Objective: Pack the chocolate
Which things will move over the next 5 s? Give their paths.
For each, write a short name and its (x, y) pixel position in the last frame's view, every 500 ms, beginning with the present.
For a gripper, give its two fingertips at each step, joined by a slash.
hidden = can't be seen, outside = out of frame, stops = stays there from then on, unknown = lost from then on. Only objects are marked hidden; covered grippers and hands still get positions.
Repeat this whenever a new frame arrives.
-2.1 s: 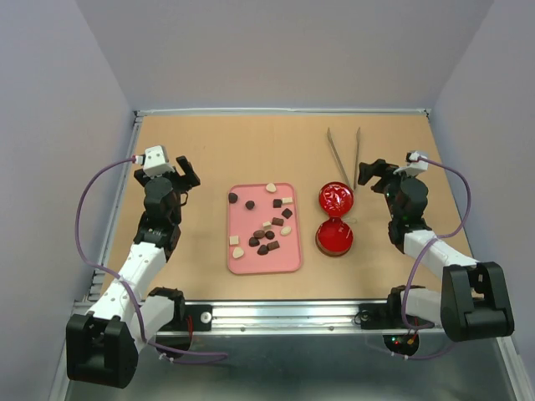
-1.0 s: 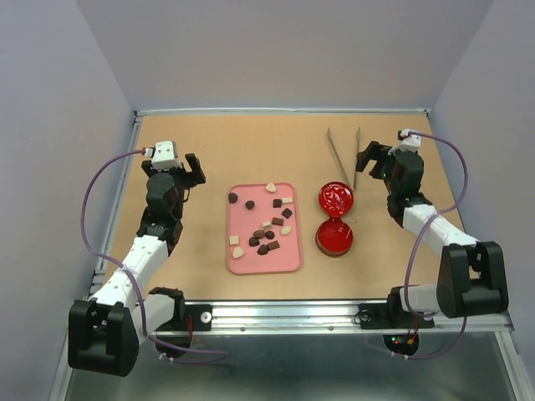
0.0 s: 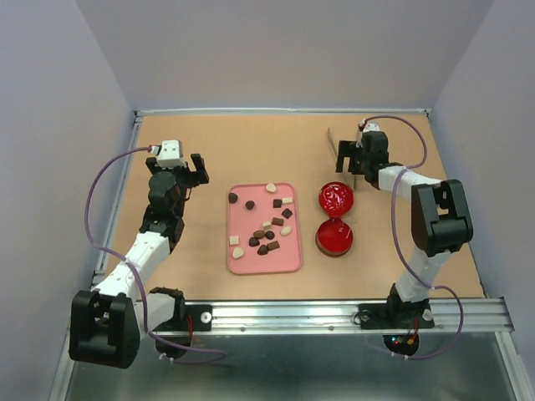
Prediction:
metal tongs: (348, 159) (348, 159) (348, 158) (352, 153) (346, 151) (320, 167) (301, 202) (299, 205) (296, 204) (292, 201) (301, 197)
white heart chocolate: (271, 188) (271, 188) (271, 188) (271, 188) (271, 188) (271, 188) (271, 188) (271, 188) (271, 188) (271, 184) (280, 175)
robot's right gripper: (339, 163)/(362, 164) (336, 166)/(360, 165) (340, 164)/(356, 163) (346, 161)/(356, 161) (348, 146)/(358, 145) (313, 170)/(323, 167) (295, 205)/(304, 202) (293, 212)/(303, 208) (289, 211)/(299, 207) (287, 208)/(293, 206) (296, 193)/(303, 191)

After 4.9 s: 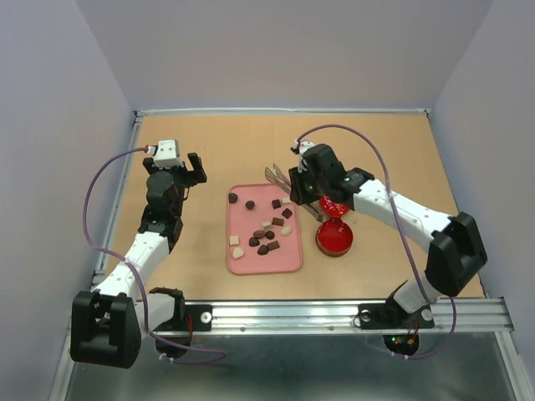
metal tongs: (295, 195) (326, 205) (344, 226) (349, 238) (349, 237) (340, 222) (315, 207) (302, 203) (294, 207) (296, 209) (295, 214)
white heart chocolate: (273, 174) (308, 179) (330, 203) (336, 219) (336, 235) stops
robot's right gripper: (290, 198)/(296, 196) (321, 206)/(328, 206) (340, 229)/(348, 230) (345, 241)/(353, 242) (343, 245)/(356, 247) (334, 218)/(346, 219) (307, 209)/(317, 207) (294, 207)/(305, 205) (287, 212)/(297, 210) (289, 214)/(299, 211) (289, 220)/(299, 217)

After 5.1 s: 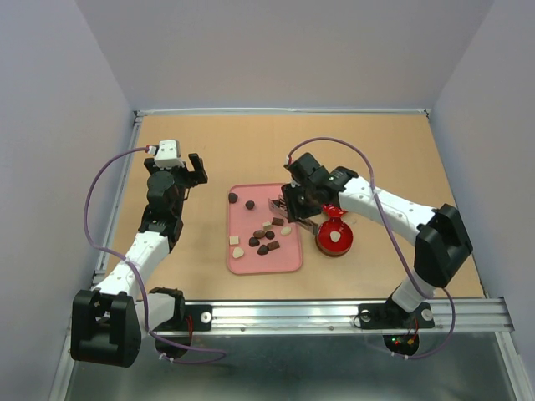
metal tongs: (294, 216) (298, 211) (321, 214) (347, 237) (348, 238) (342, 224) (297, 206) (276, 203) (271, 207) (269, 211) (271, 213)
dark square chocolate: (277, 204) (279, 195) (303, 189) (334, 214) (338, 223) hidden (341, 229) stops
robot's right gripper: (288, 221)/(298, 218) (294, 217)/(300, 215) (320, 216)/(326, 215) (344, 240)/(352, 240) (342, 244)/(357, 244) (334, 226)/(347, 225) (291, 209)/(302, 206) (270, 208)/(281, 204) (264, 216)/(275, 212) (263, 219)/(274, 214) (268, 219)/(274, 216)

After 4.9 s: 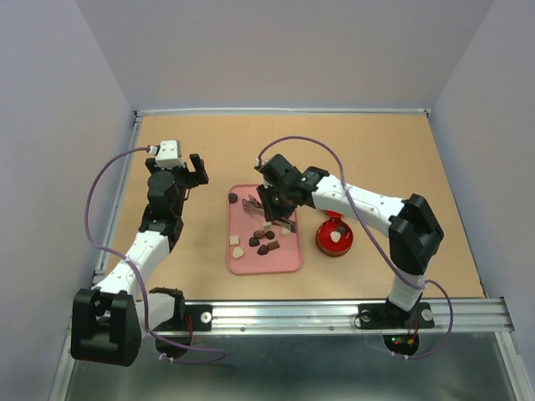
metal tongs: (270, 214) (273, 210) (303, 208) (344, 237) (348, 244) (347, 243) (316, 218) (267, 201) (262, 204) (258, 206) (267, 199)
dark round chocolate: (250, 204) (252, 197) (283, 190) (327, 216) (334, 225) hidden (334, 245) stops
dark rounded chocolate: (233, 198) (233, 198) (233, 198) (233, 198) (233, 198) (233, 198) (233, 198) (233, 198) (234, 197) (235, 196) (244, 185)
robot's right gripper: (267, 219)/(272, 217) (271, 213)/(277, 210) (298, 211)/(306, 209) (339, 238)/(347, 237) (342, 245)/(352, 244) (340, 245)/(352, 244) (307, 218)/(318, 216) (262, 205)/(273, 200) (253, 212)/(264, 206) (253, 212)/(260, 208) (263, 205)/(269, 202)

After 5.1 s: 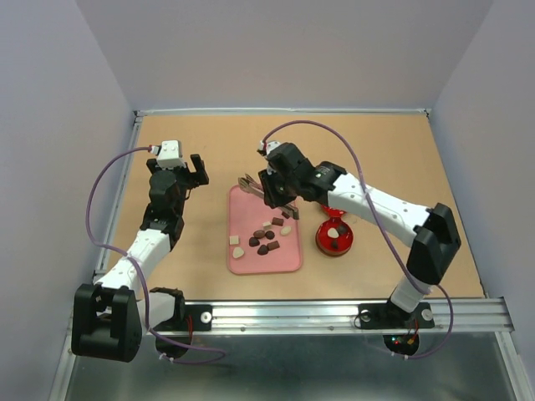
metal tongs: (269, 197) (319, 220) (348, 240) (348, 247) (344, 245) (335, 233) (300, 219) (289, 223) (288, 228) (287, 231) (289, 234)
dark rounded chocolate: (246, 182) (301, 200) (333, 219) (334, 231) hidden hidden hidden hidden hidden hidden hidden
robot's right gripper: (266, 201)/(272, 198) (315, 221)/(322, 219) (344, 243)/(352, 242) (343, 249)/(351, 248) (336, 248)/(352, 247) (330, 231)/(343, 229) (292, 223)/(303, 219) (281, 229)/(292, 225) (281, 234)/(292, 230) (281, 238)/(292, 234) (286, 238)/(292, 236)

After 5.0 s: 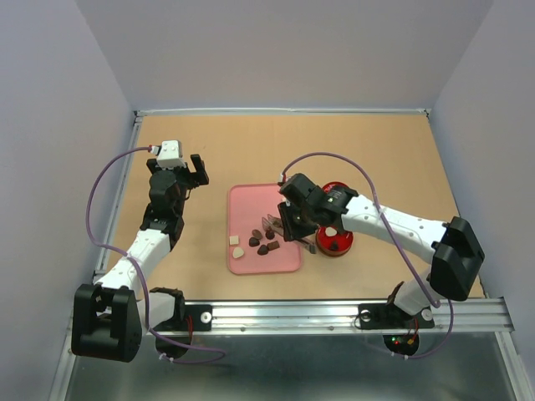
metal tongs: (289, 234) (300, 217) (331, 233) (354, 250) (354, 249) (340, 241) (312, 227) (301, 230) (303, 235) (303, 238) (303, 241)
white square chocolate: (269, 223) (279, 198) (315, 213) (341, 232) (343, 236) (344, 242) stops
robot's right gripper: (286, 238)/(292, 236) (296, 220)/(303, 218) (338, 239)/(346, 238) (351, 251)/(359, 251) (349, 251)/(362, 251) (339, 241)/(351, 240) (303, 230)/(315, 227) (296, 236)/(308, 233) (297, 241)/(310, 237) (297, 243)/(310, 239) (301, 244)/(309, 241)

